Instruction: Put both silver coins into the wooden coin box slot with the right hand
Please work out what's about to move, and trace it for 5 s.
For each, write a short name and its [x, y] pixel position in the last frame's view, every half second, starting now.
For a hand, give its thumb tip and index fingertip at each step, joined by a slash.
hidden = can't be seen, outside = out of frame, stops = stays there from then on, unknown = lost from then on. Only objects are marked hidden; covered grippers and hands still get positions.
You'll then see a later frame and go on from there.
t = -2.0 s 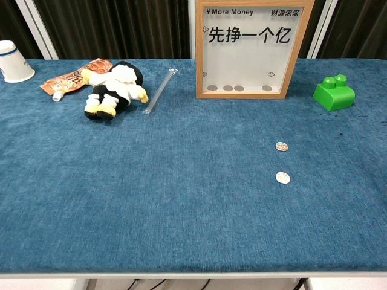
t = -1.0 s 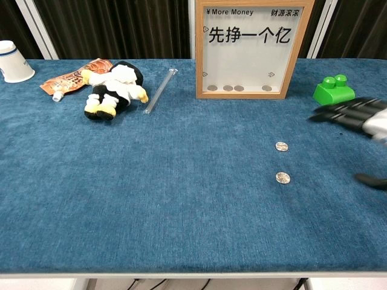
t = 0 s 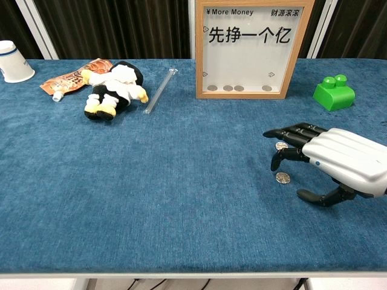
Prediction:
silver coin: [283, 178] [283, 178] [283, 178] [283, 178] [283, 177] [284, 177] [288, 174] [286, 174] [285, 173] [287, 173] [291, 175]
black and white robot hand: [298, 193]/[273, 169] [297, 189]/[277, 171] [298, 189]/[280, 173] [296, 188]/[279, 174] [295, 186]/[279, 174] [291, 181]/[280, 175] [289, 177]/[284, 174] [287, 176]/[282, 174] [289, 177]/[281, 172] [290, 176]/[285, 173] [293, 176]/[291, 173]

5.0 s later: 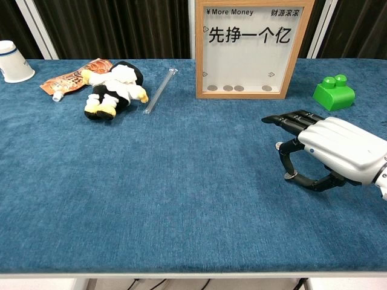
silver coin: [291, 175] [294, 143] [307, 24] hidden hidden hidden hidden hidden hidden [248, 88] [248, 88]
black and white robot hand: [293, 176]/[291, 173] [298, 145]/[295, 140] [310, 27]/[307, 19] outside outside outside outside outside outside outside outside

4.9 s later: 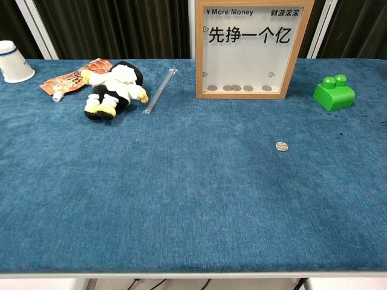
black and white robot hand: outside [330, 157]/[299, 109] [317, 153]/[293, 120] [303, 154]/[285, 131] [297, 156]/[281, 137] [294, 156]/[279, 141] [292, 154]/[278, 143] [291, 152]/[280, 145] [287, 149]/[280, 144] [284, 149]/[273, 139] [283, 148]/[278, 143]

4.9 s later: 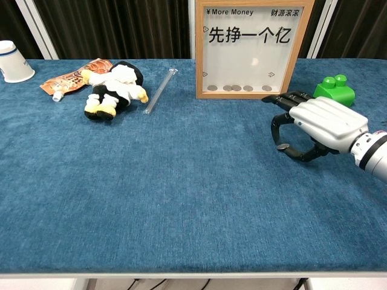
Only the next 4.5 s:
silver coin: [283, 146] [282, 146] [284, 125] hidden hidden hidden hidden hidden [254, 88] [254, 88]
black and white robot hand: [284, 149]/[278, 143] [283, 147]/[281, 143] [285, 127]/[282, 122] outside outside outside outside outside outside outside

